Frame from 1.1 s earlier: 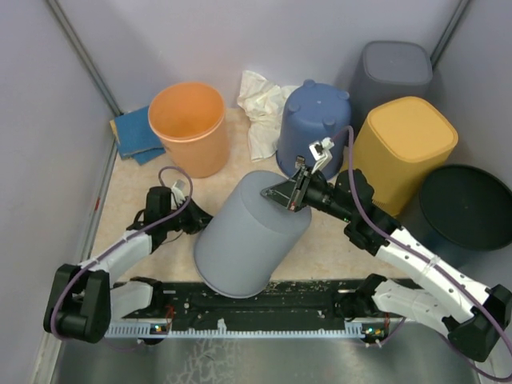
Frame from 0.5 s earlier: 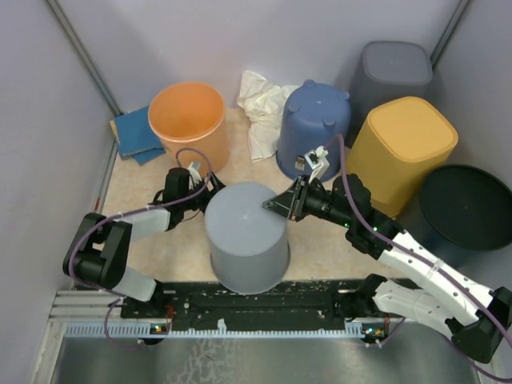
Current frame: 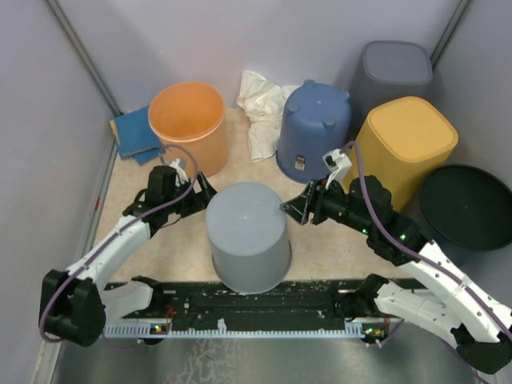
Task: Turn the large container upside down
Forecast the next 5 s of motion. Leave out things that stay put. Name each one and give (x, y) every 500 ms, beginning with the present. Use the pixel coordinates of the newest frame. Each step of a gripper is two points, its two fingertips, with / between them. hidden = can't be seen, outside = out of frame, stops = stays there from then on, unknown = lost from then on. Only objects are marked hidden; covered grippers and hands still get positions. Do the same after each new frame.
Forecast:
large grey bucket: (249, 238) (265, 233) (294, 225) (313, 220) stops
orange bucket: (190, 130) (190, 130) (190, 130) (190, 130) (190, 130) (190, 130) (193, 136) (196, 146) (202, 160) (209, 181) (208, 188)
robot's left gripper: (204, 207)/(223, 199) (190, 249)/(211, 238) (234, 249)/(249, 236) (230, 138)/(253, 138) (153, 128)/(180, 119) (172, 126)/(198, 121) (210, 118)/(231, 121) (221, 119)/(221, 119) (183, 135)/(183, 135) (178, 159)/(178, 159) (172, 170)/(172, 170)
robot's right gripper: (281, 205)/(293, 201) (321, 192)/(343, 194) (319, 186)/(342, 186) (319, 187)/(343, 180) (311, 189)/(334, 182) (308, 188)/(332, 182) (314, 190)/(337, 184) (314, 191)/(338, 185) (298, 166)/(322, 159) (241, 139)/(263, 135) (240, 152)/(262, 153)

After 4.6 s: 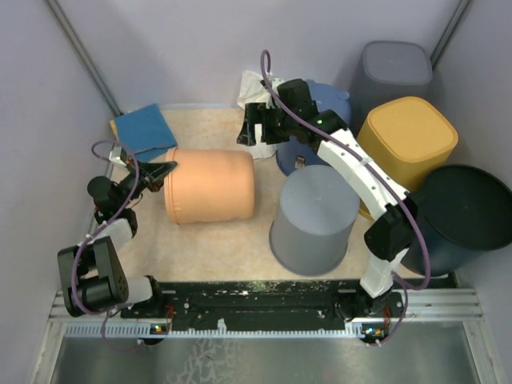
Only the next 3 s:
large grey bucket: (313, 220) (313, 220) (313, 220) (315, 222) (322, 226) (327, 228) (327, 228)
orange bucket: (210, 186) (207, 189) (204, 190) (217, 189) (259, 186) (250, 184) (249, 184)
robot's left gripper: (176, 163)/(176, 163) (172, 172)/(172, 172) (171, 173)/(171, 173) (173, 175)/(171, 171) (203, 191)/(203, 184) (187, 180)/(194, 169) (147, 158)/(170, 151)
robot's right gripper: (239, 140)/(261, 138) (238, 157)/(259, 159) (225, 163)/(245, 167) (227, 163)/(246, 169) (213, 158)/(229, 157) (210, 158)/(230, 156) (317, 109)/(354, 112)

